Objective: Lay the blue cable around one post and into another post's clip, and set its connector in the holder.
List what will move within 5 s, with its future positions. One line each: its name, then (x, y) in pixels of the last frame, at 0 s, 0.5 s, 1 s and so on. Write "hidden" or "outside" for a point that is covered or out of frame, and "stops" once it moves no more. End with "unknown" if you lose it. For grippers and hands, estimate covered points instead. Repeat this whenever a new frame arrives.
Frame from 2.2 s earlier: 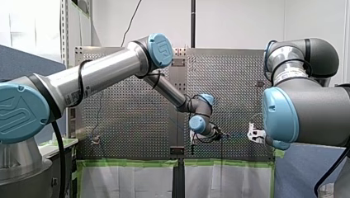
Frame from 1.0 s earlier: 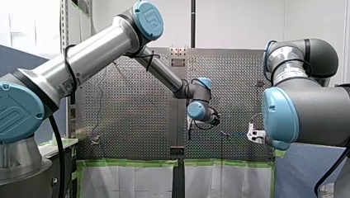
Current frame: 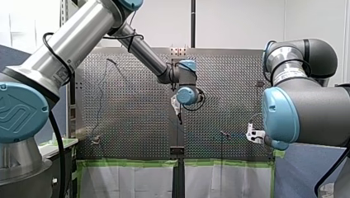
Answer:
blue cable: (155, 107) (155, 107) (155, 107) (155, 107) (155, 107) (155, 107) (155, 107) (155, 106) (155, 104) (156, 99) (156, 96)
robot's left gripper: (199, 97) (193, 86) (185, 82) (180, 74) (174, 77) (169, 94) (162, 106) (153, 117) (146, 122) (144, 123) (143, 123)
robot's right gripper: (253, 133) (252, 133) (252, 133) (252, 133) (251, 133) (250, 133) (252, 132) (253, 129) (252, 125) (250, 114) (247, 105)

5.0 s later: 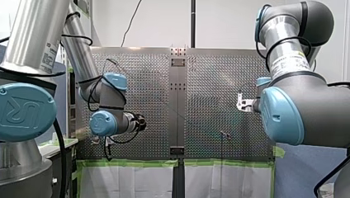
blue cable: (156, 96) (157, 95) (158, 95) (160, 95) (161, 96) (161, 97) stops
robot's right gripper: (247, 105) (248, 102) (248, 95) (248, 83) (253, 78) (259, 79) (261, 82) stops

